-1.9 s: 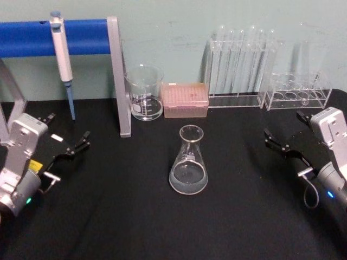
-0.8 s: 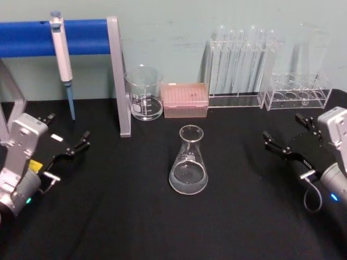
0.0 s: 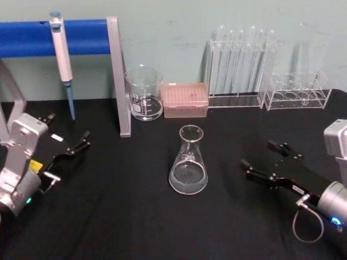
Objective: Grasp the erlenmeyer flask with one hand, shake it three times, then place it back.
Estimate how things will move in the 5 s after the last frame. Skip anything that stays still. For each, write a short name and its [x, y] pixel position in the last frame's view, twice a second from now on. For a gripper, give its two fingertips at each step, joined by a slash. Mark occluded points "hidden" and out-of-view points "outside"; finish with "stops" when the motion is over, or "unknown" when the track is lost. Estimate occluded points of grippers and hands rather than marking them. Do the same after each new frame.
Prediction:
glass erlenmeyer flask: [189, 162] [189, 162] [189, 162] [189, 162] [189, 162] [189, 162] [189, 162] [189, 162] [190, 159] [191, 157] [197, 144]
robot's right gripper: [246, 164]/[272, 145] [220, 170]/[243, 147] [201, 163]/[224, 140] [185, 159]/[206, 135] [178, 154]/[200, 131] [175, 152]/[197, 129] [176, 150]/[199, 128] [177, 149]/[197, 129] [182, 144]/[192, 134] [182, 142]/[193, 133] [187, 129]/[198, 119]

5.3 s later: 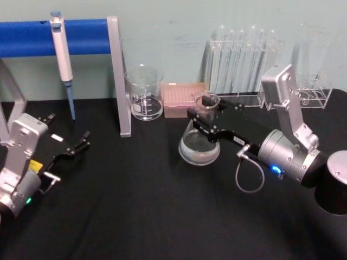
glass erlenmeyer flask: [202, 131] [206, 128] [210, 124] [214, 121] [191, 141] [186, 145] [193, 139] [205, 132] [226, 124] [231, 122] [209, 134]
robot's right gripper: [193, 112]/[205, 102] [206, 96]/[219, 87] [212, 95]/[225, 86] [206, 101]/[219, 92] [181, 119]/[193, 108] [164, 138]/[174, 125] [168, 132]/[179, 119] [202, 109]/[215, 99] [226, 100]/[239, 91] [228, 100]/[241, 92] [201, 114]/[213, 104]

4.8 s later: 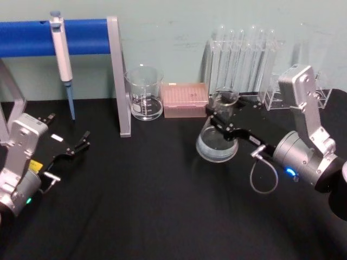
glass erlenmeyer flask: [219, 127] [194, 144] [179, 156] [186, 151] [211, 132] [232, 124] [248, 119] [249, 119] [242, 120] [230, 127] [216, 135]
robot's right gripper: [211, 108]/[224, 99] [185, 124]/[197, 113] [169, 139]/[179, 125] [175, 133]/[186, 121] [202, 113]/[214, 103] [227, 103]/[240, 95] [242, 99]/[256, 91] [252, 97]/[266, 90] [239, 100]/[253, 92] [218, 107]/[231, 98] [206, 114]/[219, 104]

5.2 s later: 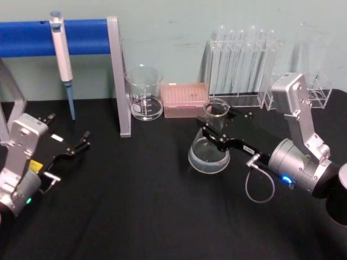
glass erlenmeyer flask: [211, 138] [203, 151] [201, 157] [201, 162] [201, 165] stops
robot's right gripper: [203, 119]/[215, 109] [193, 134]/[204, 123] [191, 142]/[202, 131] [192, 145]/[202, 135] [192, 148]/[203, 138] [191, 149]/[202, 139] [190, 150]/[203, 139] [186, 156]/[208, 134] [188, 157]/[211, 135] [211, 171]/[233, 148] [237, 159]/[262, 139]

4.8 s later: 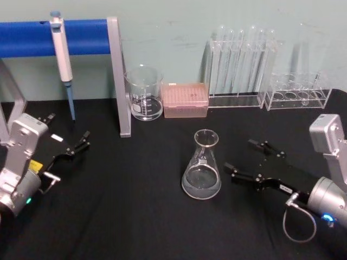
robot's right gripper: [228, 168]/[251, 145] [243, 148]/[269, 130] [239, 130]/[268, 116] [233, 139]/[261, 127] [233, 146]/[261, 133] stops

